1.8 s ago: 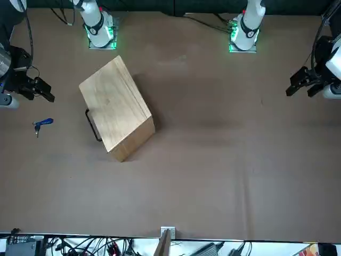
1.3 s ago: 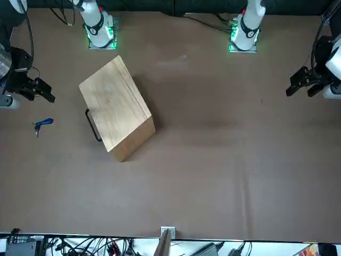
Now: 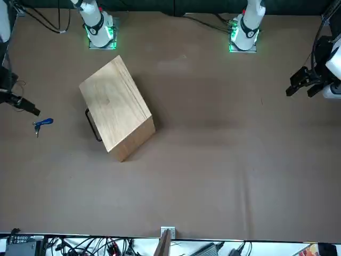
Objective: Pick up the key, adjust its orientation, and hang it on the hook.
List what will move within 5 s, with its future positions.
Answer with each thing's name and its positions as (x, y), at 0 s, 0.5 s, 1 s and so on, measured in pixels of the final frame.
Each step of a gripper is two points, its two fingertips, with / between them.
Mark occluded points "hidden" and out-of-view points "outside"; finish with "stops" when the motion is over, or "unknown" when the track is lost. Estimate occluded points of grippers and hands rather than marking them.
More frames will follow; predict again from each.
left gripper: (38, 114)/(22, 103) (25, 116)/(14, 101) (20, 119)/(13, 100) (19, 121)/(17, 102) (18, 123)/(20, 103) (27, 123)/(30, 105) (37, 124)/(39, 107) (42, 126)/(42, 109) (46, 127)/(46, 111) (49, 129)/(49, 113) (49, 126)/(50, 117)

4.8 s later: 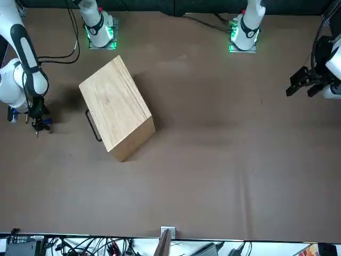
key with blue tag: (42, 125) (42, 125) (42, 124) (41, 125) (33, 127) (32, 130) (42, 138) (54, 143) (65, 147) (77, 151) (83, 152)
left gripper: (49, 129)/(49, 113) (50, 124)/(50, 120) (49, 123)/(50, 120) (48, 123)/(49, 120) (41, 125)/(42, 122) (40, 125)/(39, 122) (49, 131)/(47, 128) (58, 136)/(55, 134) (67, 139)/(64, 138) (77, 143)/(73, 143) (82, 145)/(78, 146)

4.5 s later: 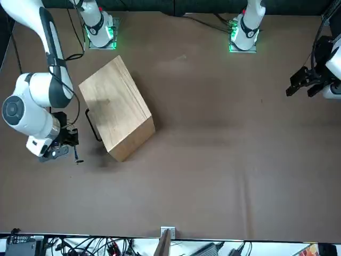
key with blue tag: (77, 151) (83, 152) (90, 153) (93, 153) (96, 154) (100, 154) (100, 154) (101, 153) (101, 153) stops
left gripper: (77, 143)/(73, 143) (82, 145)/(78, 146) (86, 147)/(83, 148) (88, 148)/(85, 151) (91, 150)/(88, 153) (94, 150)/(92, 153) (94, 150)/(92, 152) (95, 149)/(93, 152) (95, 149)/(93, 151) stops

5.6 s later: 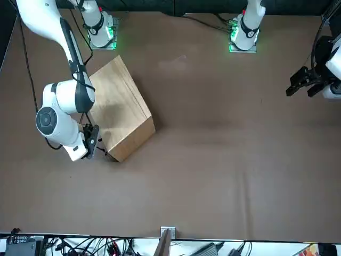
key with blue tag: (101, 149) (101, 149) (101, 149) (102, 148) (102, 149) (104, 151) (110, 156) stops
left gripper: (96, 145)/(94, 148) (95, 145)/(93, 147) (96, 144)/(93, 147) (97, 144)/(95, 147) (98, 144)/(95, 147) (99, 141)/(94, 151) (97, 139)/(89, 158) (90, 140)/(82, 160) (81, 140)/(73, 160) (67, 135)/(54, 153) (54, 128)/(37, 142)

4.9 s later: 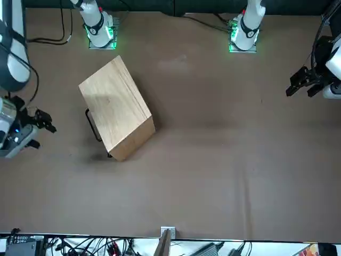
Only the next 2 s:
left gripper: (55, 131)/(38, 146) (48, 114)/(29, 124) (48, 108)/(28, 114) (47, 102)/(27, 104) (47, 95)/(26, 94)

